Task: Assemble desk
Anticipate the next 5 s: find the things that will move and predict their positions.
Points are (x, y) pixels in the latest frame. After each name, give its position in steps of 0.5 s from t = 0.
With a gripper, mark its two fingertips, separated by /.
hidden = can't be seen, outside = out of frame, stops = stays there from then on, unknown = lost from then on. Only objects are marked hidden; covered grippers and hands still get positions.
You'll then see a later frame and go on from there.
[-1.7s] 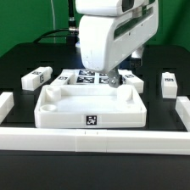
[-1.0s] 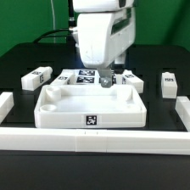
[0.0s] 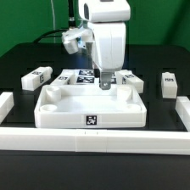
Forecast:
white square tabletop: (91, 106) (91, 106) (91, 106) (92, 106) (93, 107) (95, 108) (103, 110) (118, 113) (127, 113) stops
gripper: (103, 87)/(96, 78) (101, 88)/(95, 78) (103, 95)/(98, 84) (101, 100)/(98, 91) (99, 96)/(99, 94) (99, 96)/(99, 95) (115, 99)/(115, 98) (131, 104)/(131, 103) (138, 104)/(138, 103) (134, 108)/(134, 99) (138, 96)/(142, 84)

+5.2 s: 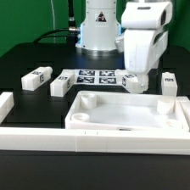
gripper: (144, 88)/(150, 78) (152, 83)/(161, 74) (150, 81)/(171, 74) (154, 81)/(182, 77) (157, 80)/(188, 79) (156, 80)/(185, 80) (151, 81)/(180, 81) (154, 82)/(183, 82) (157, 88)/(185, 88) (157, 91)/(183, 91) (164, 91)/(177, 91)

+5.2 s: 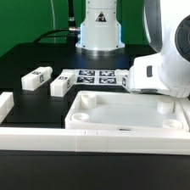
white tagged table leg: hidden (170, 75) (171, 69) (173, 62) (177, 65) (180, 67) (183, 64) (178, 61) (182, 68) (182, 71) (178, 73)
gripper: (165, 90)/(177, 90) (164, 74)/(177, 74) (164, 76)/(178, 75) (166, 56)/(181, 54) (169, 60)/(185, 58) (172, 44)/(188, 41) (173, 45)/outside (167, 36)/(185, 34) (174, 41)/outside (173, 43)/outside (173, 43)/outside

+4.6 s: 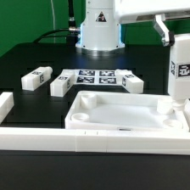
white tagged table leg: (182, 71) (177, 73) (172, 76) (172, 78) (182, 84) (181, 87) (180, 91) (180, 94) stops
gripper: (171, 43)/(188, 41) (173, 43)/outside (167, 45)/(185, 45) (167, 48)/(184, 47) (180, 55)/outside (177, 58)/outside (176, 64)/outside (177, 66)/outside (170, 66)/outside (168, 52)/outside (169, 50)/outside

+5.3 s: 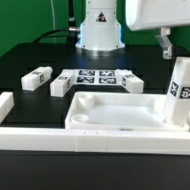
white square tabletop: (126, 114) (126, 114) (126, 114) (125, 113) (125, 113) (126, 114) (131, 115) stops
white tagged table leg: (181, 93) (181, 93) (181, 93) (178, 92) (177, 92) (178, 92) (181, 93) stops
gripper: (175, 55)/outside (175, 60)/outside (168, 63)/outside (161, 69)/outside (170, 69)/(186, 67) (170, 68)/(188, 68) (174, 68)/outside (180, 68)/outside (176, 67)/outside (169, 70)/outside (169, 72)/outside

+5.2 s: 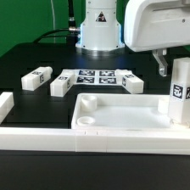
gripper: (170, 73)/outside (178, 72)/outside (177, 72)/outside (175, 72)/outside (174, 71)/outside (176, 71)/outside (166, 70)/outside (165, 73)/outside (168, 73)/outside (174, 73)/outside (177, 73)/outside

